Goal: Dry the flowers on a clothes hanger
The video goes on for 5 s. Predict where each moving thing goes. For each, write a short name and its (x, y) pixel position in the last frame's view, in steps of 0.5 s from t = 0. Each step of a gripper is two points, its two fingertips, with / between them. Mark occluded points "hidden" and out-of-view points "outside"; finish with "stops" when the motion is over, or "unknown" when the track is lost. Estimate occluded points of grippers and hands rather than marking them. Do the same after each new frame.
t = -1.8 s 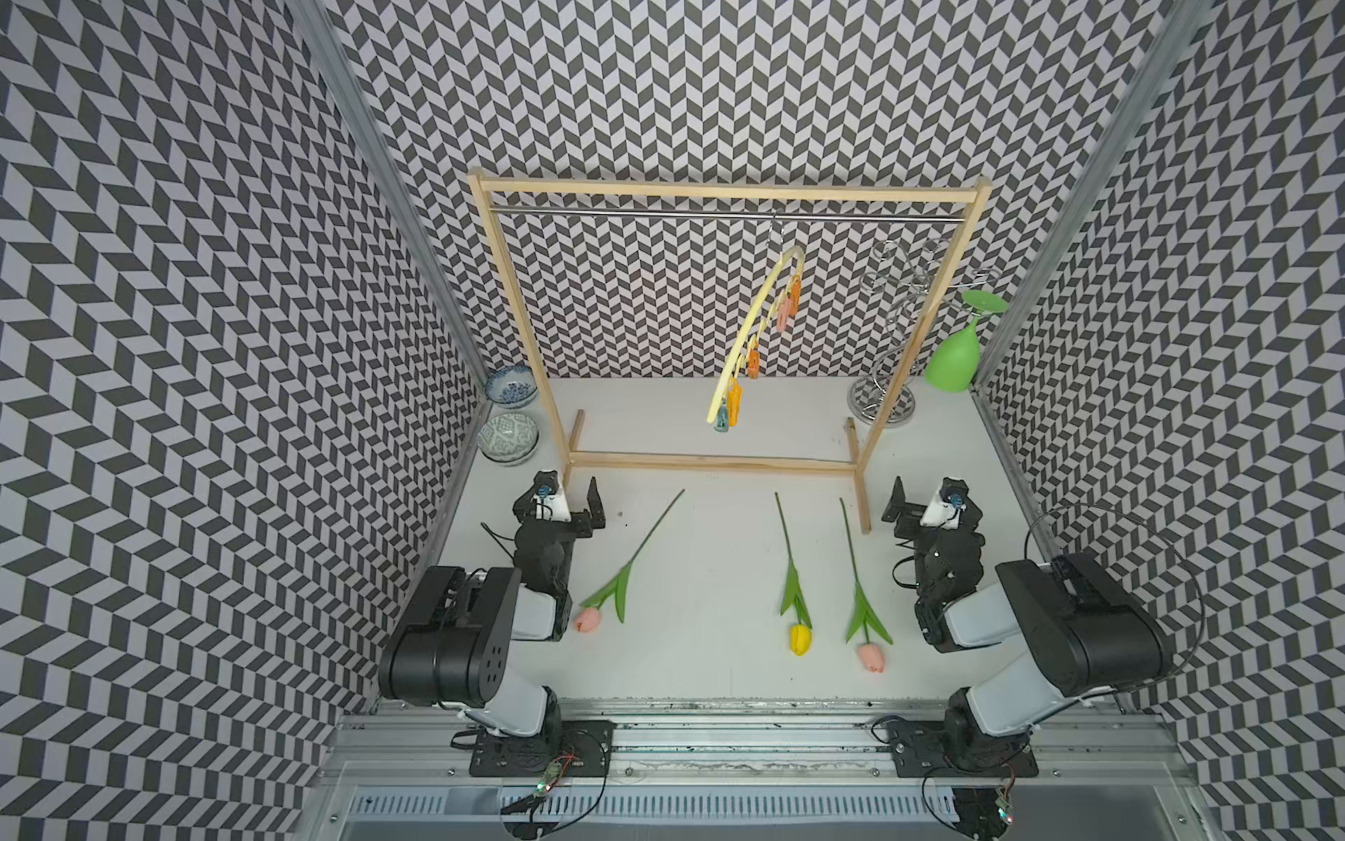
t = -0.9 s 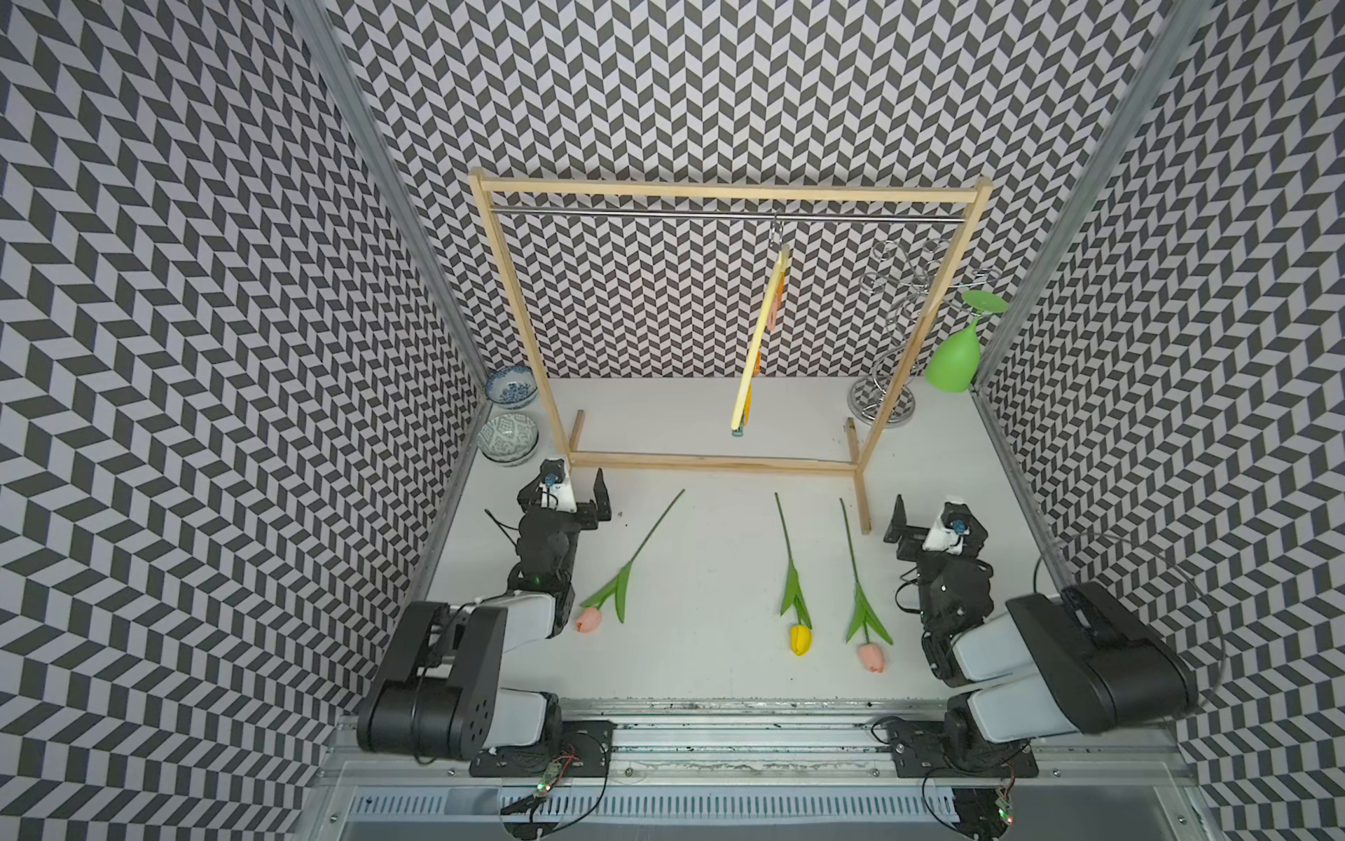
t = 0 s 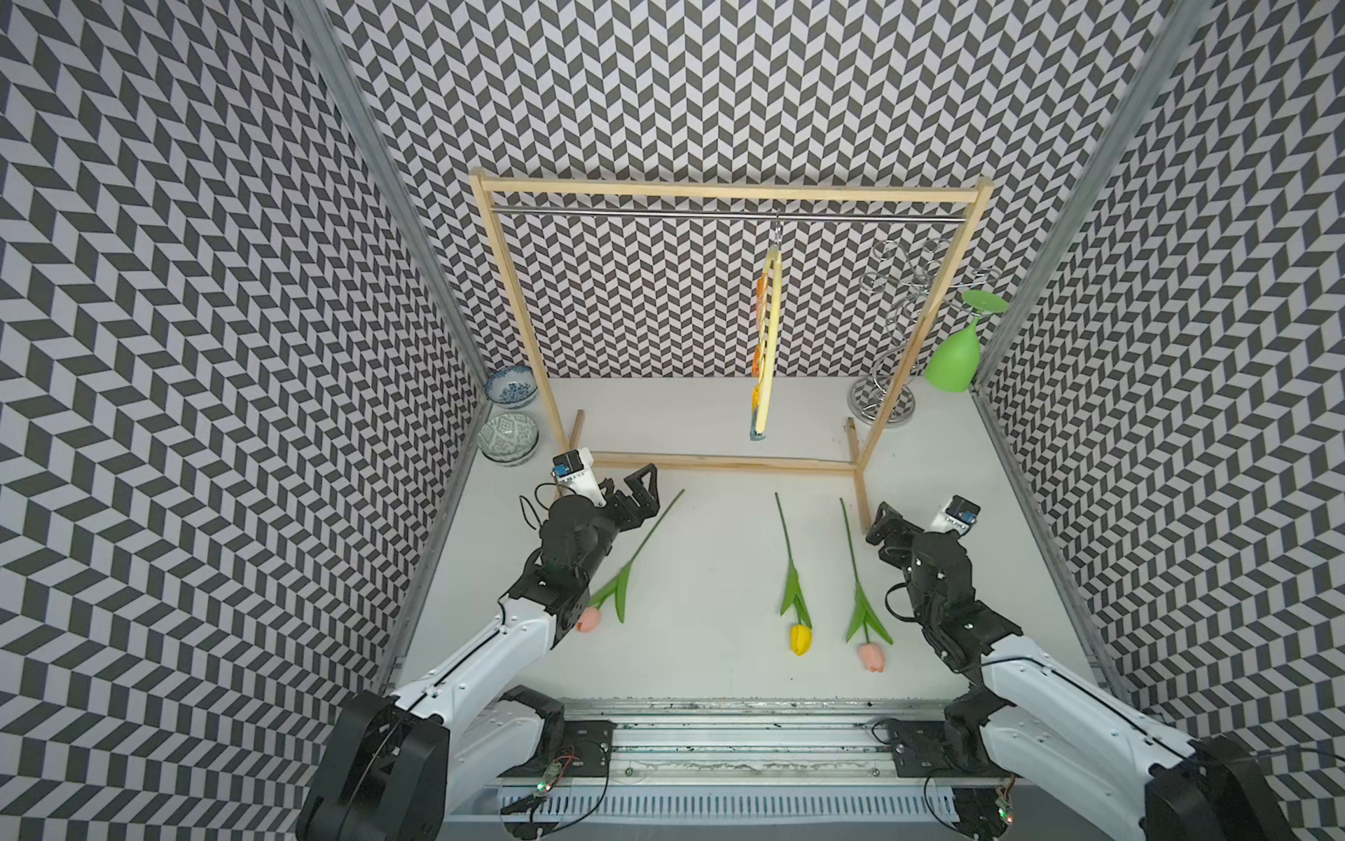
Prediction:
pink tulip: (862, 603) (862, 603) (862, 603) (862, 603) (858, 603) (857, 603) (844, 602) (846, 575) (846, 541) (844, 520) (847, 522)
robot's left gripper: (612, 482)/(653, 468) (622, 497)/(659, 482) (646, 490)/(694, 479) (622, 506)/(667, 489) (637, 507)/(680, 496) (642, 508)/(686, 498) (644, 506)/(687, 497) (643, 502)/(686, 494) (734, 419)/(764, 447) (794, 422)/(814, 459) (817, 409)/(839, 449)
robot's right gripper: (883, 505)/(930, 528) (855, 534)/(899, 552) (836, 543)/(865, 550) (834, 556)/(864, 565) (832, 555)/(848, 559) (830, 558)/(847, 562) (839, 567)/(841, 568) (838, 525)/(840, 525) (856, 493)/(858, 493) (849, 472)/(850, 472) (849, 474)/(850, 474)

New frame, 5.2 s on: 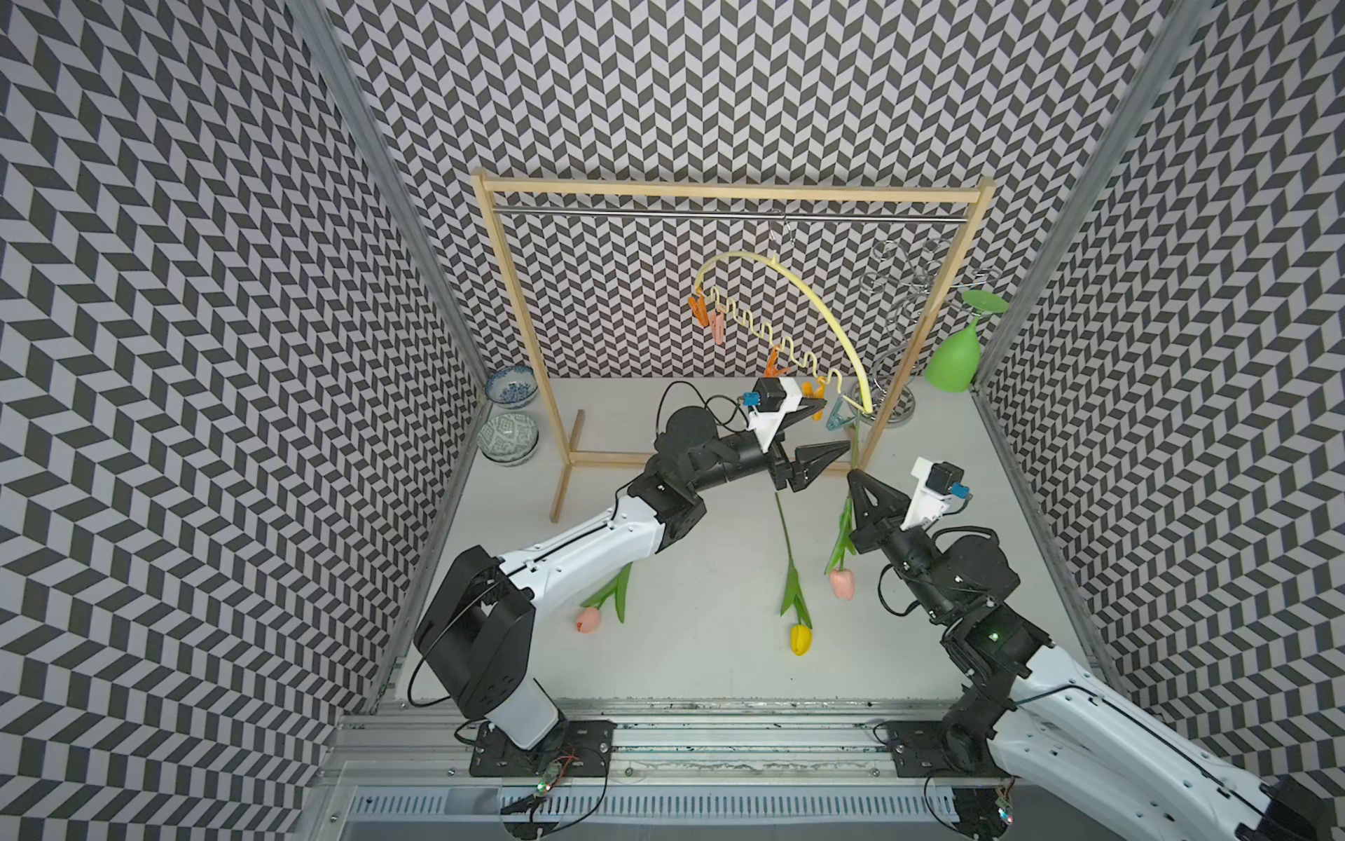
robot's left gripper: (825, 403)/(848, 444) (831, 393)/(858, 435) (838, 394)/(864, 433) (848, 390)/(870, 421) (851, 392)/(871, 415) (857, 395)/(868, 408) stops

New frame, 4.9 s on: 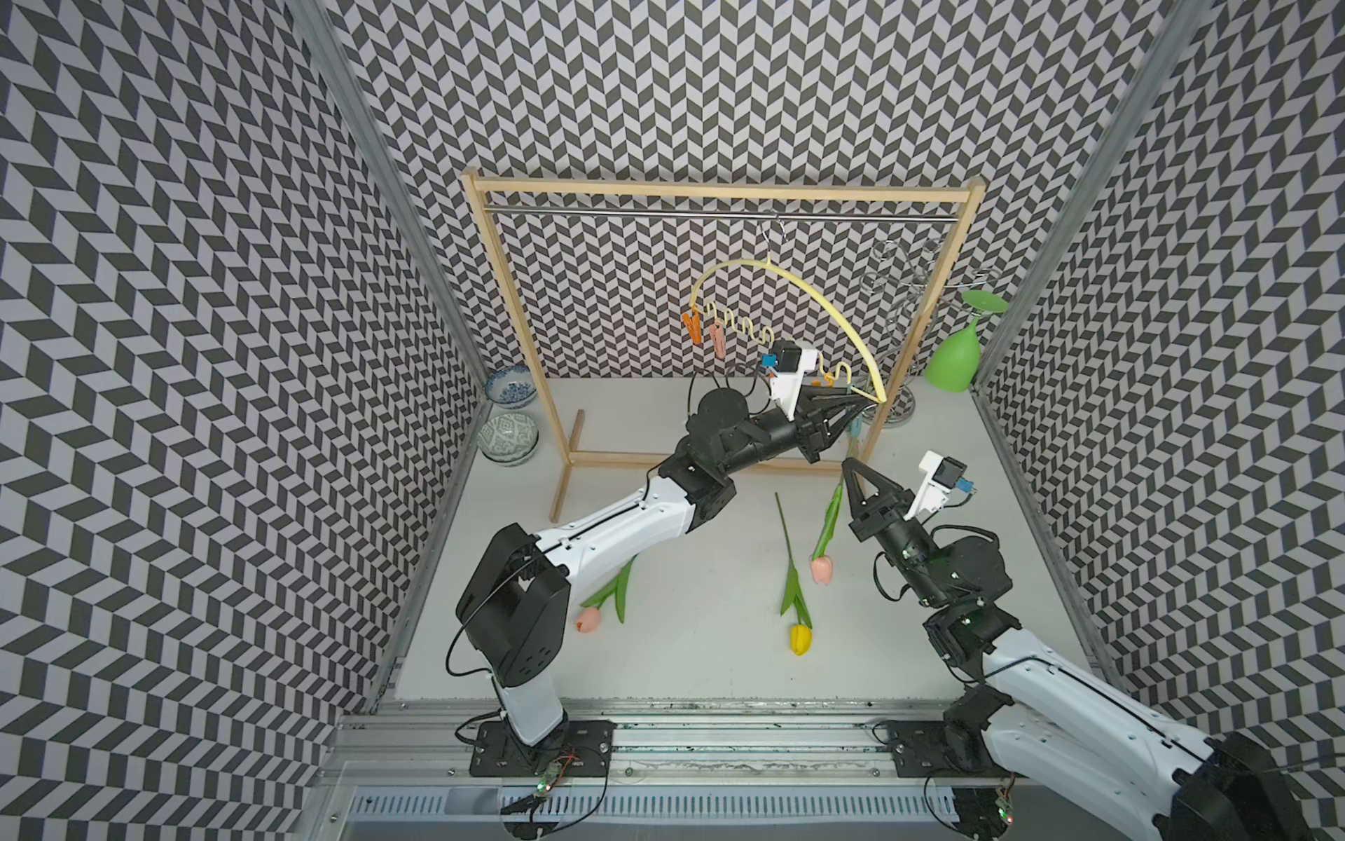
pink tulip: (834, 509) (830, 507) (830, 501) (833, 512) (823, 517) (807, 506) (802, 500) (813, 487) (810, 462) (811, 439) (797, 456)
robot's left gripper: (858, 392)/(867, 399) (862, 395)/(869, 402) (864, 399)/(870, 405) (857, 407)/(861, 412) (853, 404)/(856, 409) (853, 402)/(856, 407) (850, 398)/(863, 416) (847, 405)/(865, 427) (825, 393)/(857, 429) (769, 420)/(809, 449) (660, 513)/(707, 509)
robot's right gripper: (845, 462)/(845, 461) (842, 460)/(843, 459) (841, 457)/(842, 457) (859, 475)/(860, 475) (836, 470)/(836, 469) (827, 465)/(827, 464) (827, 463)/(827, 463) (833, 456)/(834, 456) (833, 453)/(844, 450) (851, 456)/(872, 450) (830, 509)/(848, 497)

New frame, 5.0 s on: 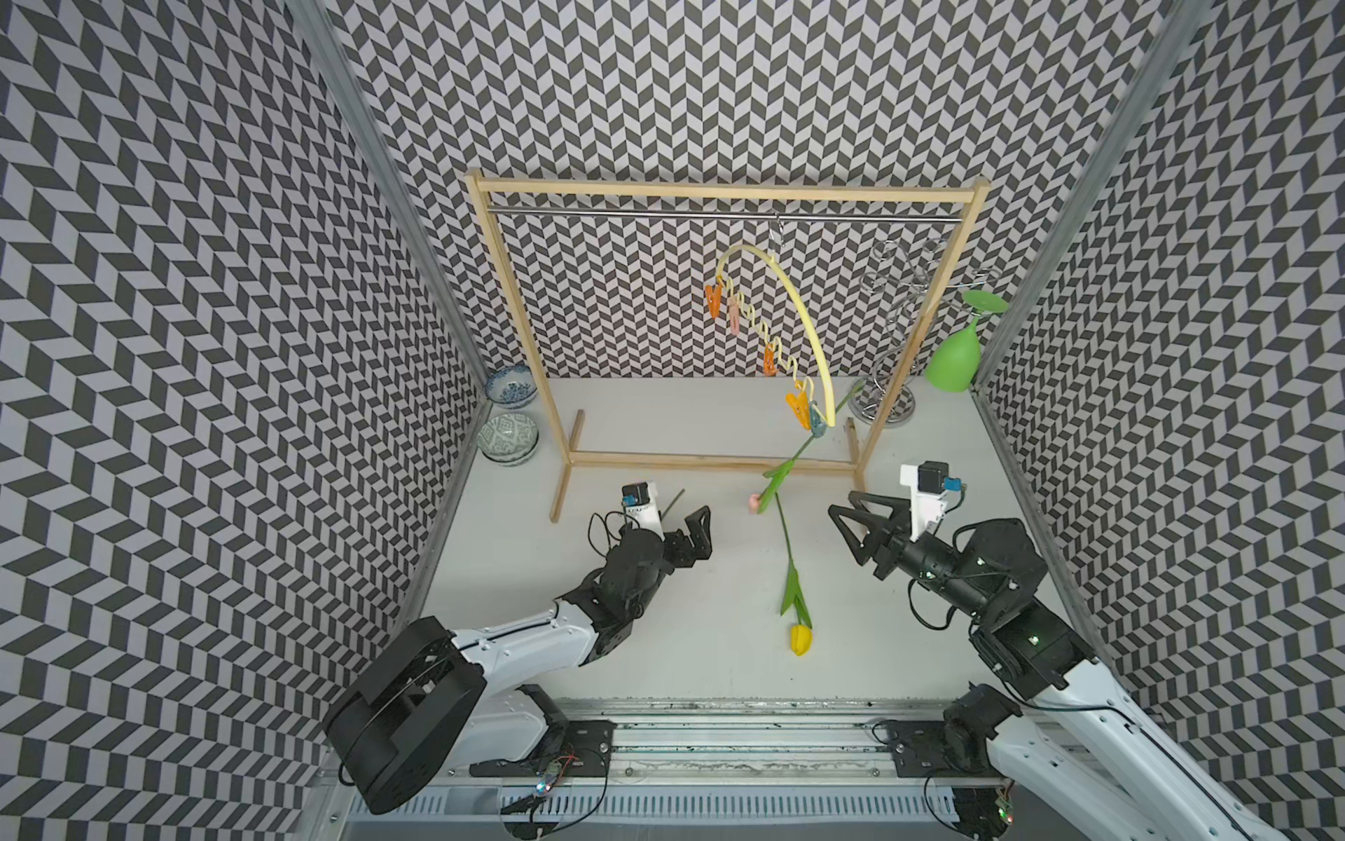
pink tulip: (797, 456) (779, 458) (772, 460) (774, 463) (757, 466) (744, 460) (731, 459) (721, 458) (715, 454) (708, 450) (701, 445)
yellow tulip: (792, 589) (792, 589) (792, 589) (793, 588) (799, 587) (821, 574) (841, 568) stops
robot's left gripper: (660, 513)/(707, 509) (652, 509)/(696, 495) (685, 508)/(727, 508) (690, 510)/(731, 513) stops
robot's right gripper: (830, 509)/(848, 497) (801, 558)/(821, 555) (783, 541)/(804, 541) (779, 547)/(793, 547) (786, 546)/(794, 546) (817, 545)/(819, 545) (857, 516)/(859, 516) (841, 512)/(855, 516) (831, 513)/(847, 515) (838, 529)/(850, 530) (834, 526)/(844, 528)

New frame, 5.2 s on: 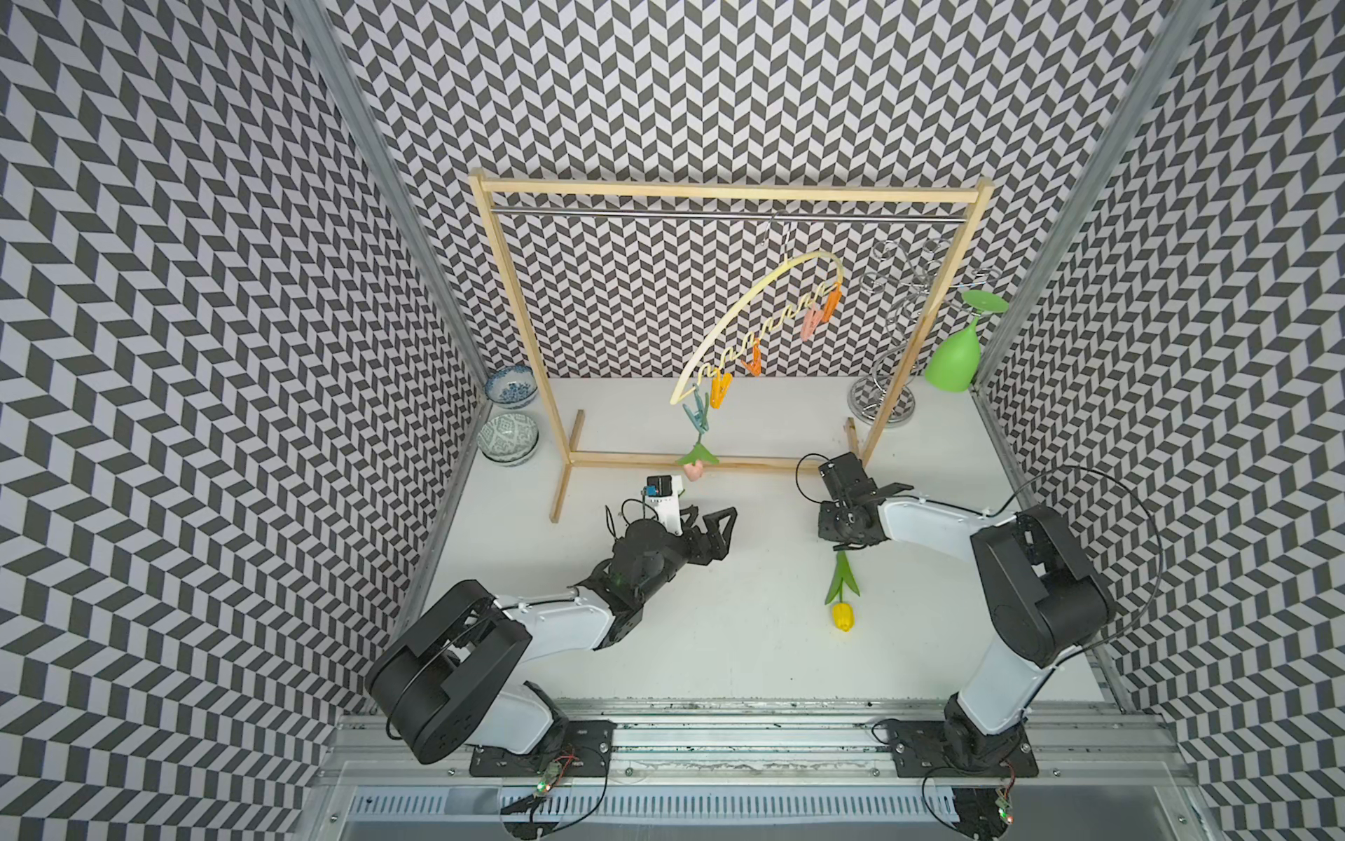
pink tulip: (698, 444) (693, 437) (689, 432) (689, 434) (689, 436) (687, 434) (690, 438) (694, 442) (696, 444) (702, 445) (746, 456)
yellow tulip: (843, 568) (837, 562) (830, 556) (821, 552) (811, 548) (807, 547) (805, 547) (799, 561) (773, 588) (724, 568) (749, 530)
robot's left gripper: (699, 510)/(736, 513) (701, 509)/(736, 512) (699, 505)/(735, 508) (722, 509)/(753, 521) (785, 542)/(800, 560) (784, 525)/(803, 539) (754, 529)/(776, 540) (722, 526)/(743, 536) (633, 492)/(653, 491) (616, 450)/(633, 441) (659, 425)/(680, 424)
robot's right gripper: (832, 528)/(842, 529) (836, 537)/(837, 537) (838, 506)/(839, 506) (830, 512)/(831, 512) (821, 530)/(822, 530) (809, 503)/(830, 509) (801, 508)/(815, 512) (810, 505)/(812, 506) (748, 558)/(749, 557) (690, 493)/(692, 493) (745, 466)/(747, 466)

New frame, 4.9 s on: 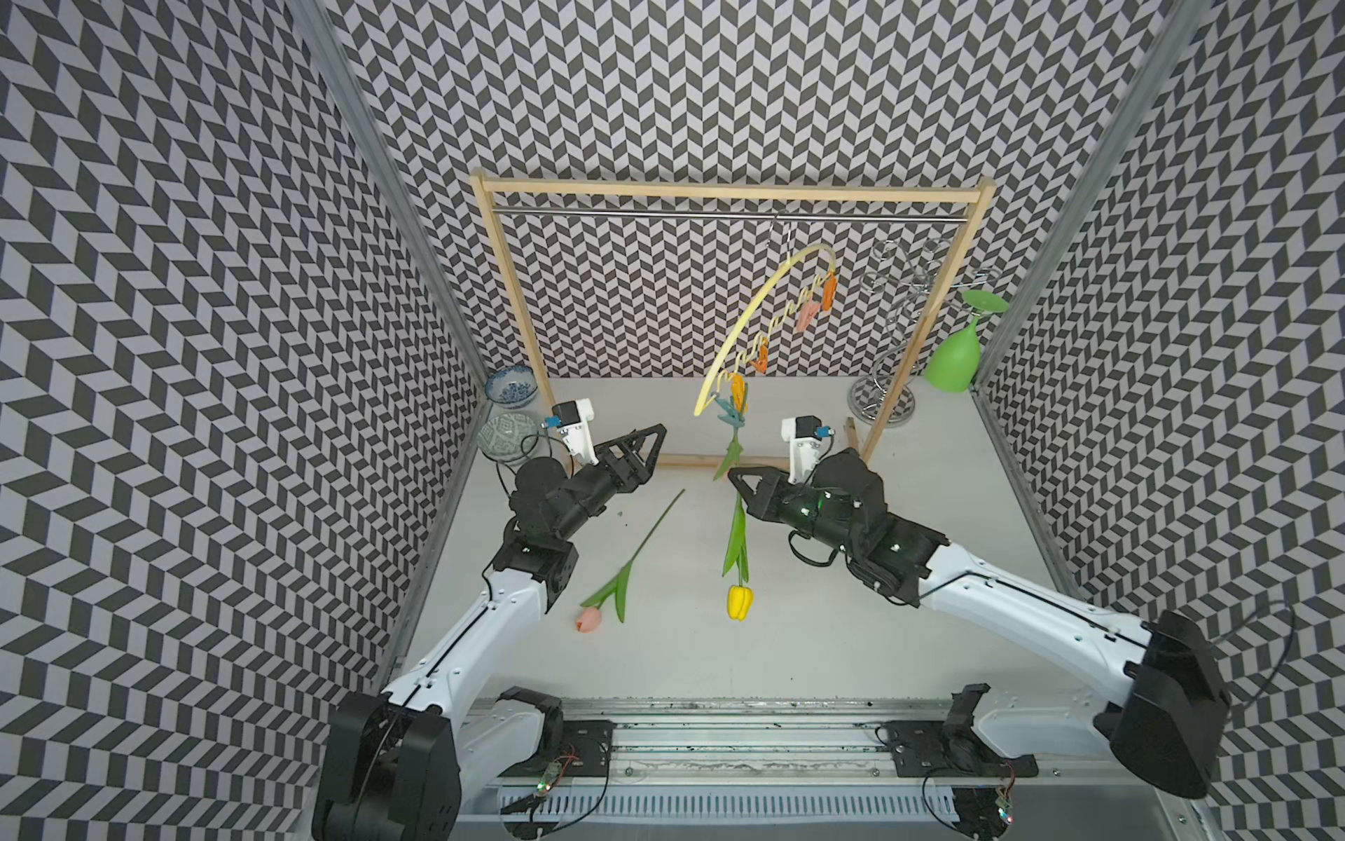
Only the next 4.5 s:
pink tulip: (729, 450) (788, 458) (810, 449) (811, 448) (822, 437) (814, 461) (811, 463) (825, 443) stops
yellow tulip: (738, 534) (778, 522) (798, 516) (811, 509) (813, 504) stops
robot's left gripper: (644, 434)/(665, 429) (714, 403)/(736, 415) (761, 380)/(783, 402) (790, 375)/(810, 396) (793, 372)/(812, 390) (797, 376)/(814, 390) (808, 374)/(820, 384) stops
robot's right gripper: (732, 470)/(733, 471) (785, 466)/(786, 467) (795, 460)/(797, 461) (814, 457)/(815, 457) (813, 450)/(815, 450) stops

